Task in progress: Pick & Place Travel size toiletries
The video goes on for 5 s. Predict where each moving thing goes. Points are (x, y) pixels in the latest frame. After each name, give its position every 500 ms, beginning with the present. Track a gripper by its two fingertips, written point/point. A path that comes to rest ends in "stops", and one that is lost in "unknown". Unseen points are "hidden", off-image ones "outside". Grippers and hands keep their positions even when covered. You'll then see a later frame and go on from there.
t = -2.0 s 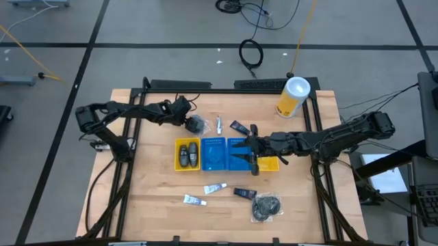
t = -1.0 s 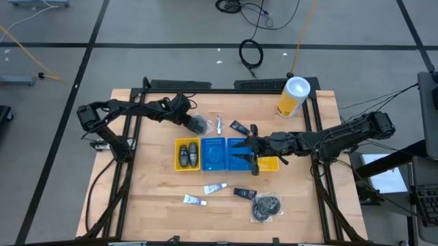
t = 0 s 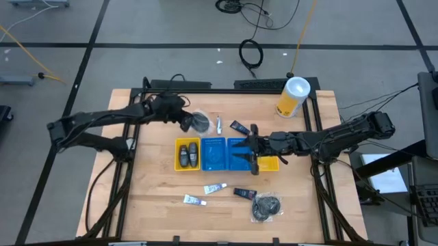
round grey pad in plastic wrap: (200, 122) (205, 134) (211, 144) (214, 147) (214, 146) (215, 145) (216, 146) (218, 148) (223, 150) (234, 150) (238, 148)
robot's left gripper: (192, 115)/(192, 115) (198, 126)/(198, 126) (204, 136)/(204, 136) (208, 139)/(208, 139) (208, 137)/(208, 137) (208, 138)/(208, 138) (208, 139)/(208, 139) (208, 139)/(209, 141) (206, 139)/(209, 147) stops
robot's right gripper: (232, 153)/(232, 146) (231, 149)/(231, 143) (227, 144)/(228, 138) (224, 145)/(225, 138) (224, 148)/(224, 142) (223, 150)/(223, 144) (220, 148)/(220, 147) (221, 150)/(221, 149) (229, 153)/(229, 152) (241, 152)/(241, 151) (242, 151)/(242, 150)

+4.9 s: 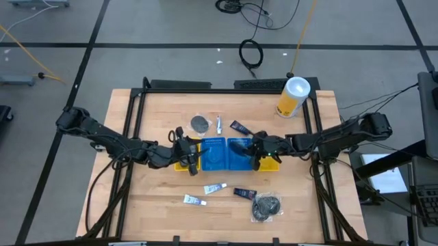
robot's right gripper: (242, 151)/(242, 150) (243, 152)/(244, 150) (242, 152)/(243, 149) (242, 155)/(242, 152) (256, 194)/(255, 191) (260, 196)/(260, 191) (260, 200)/(259, 193) (262, 203)/(260, 197) (265, 209)/(264, 203) (275, 217)/(274, 212) (279, 208)/(280, 203)

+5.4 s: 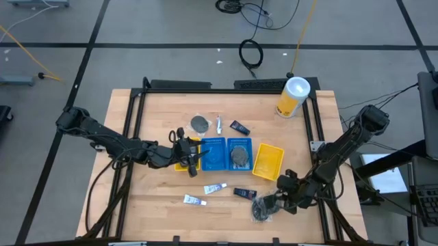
round grey pad in plastic wrap: (271, 204) (271, 204) (271, 208) (271, 208) (269, 211) (266, 214) (264, 210) (262, 207) (264, 202) (262, 195) (255, 178)
round grey pad in plastic wrap: (261, 210) (261, 210) (261, 210) (261, 210) (259, 213) (256, 218) stops
robot's right gripper: (277, 199)/(277, 194) (275, 192)/(276, 187) (273, 199)/(273, 195) (273, 199)/(273, 195) (272, 202)/(272, 198) (275, 201)/(275, 200) (268, 198)/(268, 198) (264, 199)/(264, 199) (267, 192)/(267, 192) (267, 186)/(267, 186) (261, 171)/(261, 171)

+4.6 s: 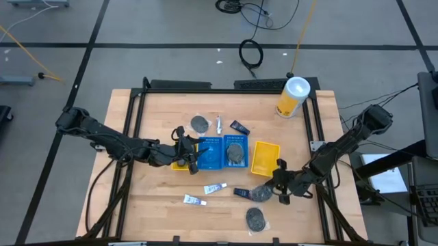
round grey pad in plastic wrap: (261, 193) (253, 174) (246, 157) (239, 149) (237, 151) stops
robot's right gripper: (266, 184)/(266, 184) (260, 167)/(260, 167) (254, 151)/(254, 151) (247, 142)/(247, 142) (242, 143)/(242, 143) (240, 145)/(240, 145) (239, 147)/(240, 141) (244, 177)/(242, 171) (260, 207)/(258, 201) (267, 220)/(265, 215) (267, 223)/(266, 218)

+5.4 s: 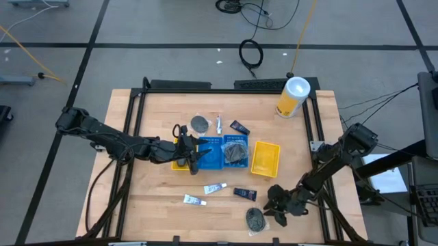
round grey pad in plastic wrap: (255, 219) (255, 219) (255, 221) (255, 222) (254, 215) (250, 201) (244, 181) (241, 158) (239, 152) stops
robot's right gripper: (264, 214)/(264, 209) (261, 210)/(261, 205) (259, 209)/(259, 205) (258, 207)/(258, 207) (253, 208)/(253, 208) (250, 195)/(250, 195) (247, 171)/(247, 171) (243, 149)/(243, 149) (239, 146)/(239, 146) (240, 136)/(240, 136) (238, 140)/(238, 140)

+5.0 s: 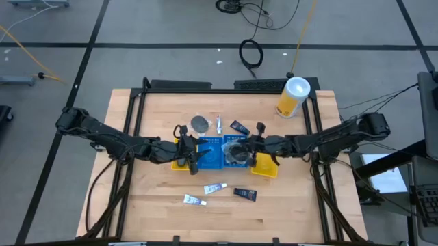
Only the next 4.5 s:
robot's left gripper: (209, 141)/(211, 149) (209, 141)/(211, 148) (209, 141)/(211, 148) (209, 140)/(211, 148) (208, 139)/(211, 147) (208, 140)/(211, 147) (205, 132)/(209, 138) (195, 117)/(200, 121) (188, 116)/(193, 118) (186, 120)/(191, 122)
robot's right gripper: (238, 140)/(238, 140) (237, 139)/(237, 139) (235, 145)/(236, 142) (233, 154)/(233, 149) (235, 152)/(235, 148) (232, 149)/(233, 145) (235, 151)/(235, 146) (237, 157)/(236, 152) stops

